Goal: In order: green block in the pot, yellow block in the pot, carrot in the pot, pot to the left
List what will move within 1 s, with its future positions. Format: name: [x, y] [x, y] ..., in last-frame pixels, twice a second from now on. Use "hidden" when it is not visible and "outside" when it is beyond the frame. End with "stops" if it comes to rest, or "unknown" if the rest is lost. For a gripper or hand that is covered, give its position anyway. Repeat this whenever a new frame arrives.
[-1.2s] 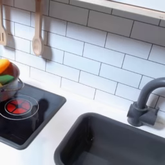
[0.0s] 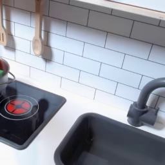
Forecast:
small metal pot: [4, 75] [3, 79] [3, 81]

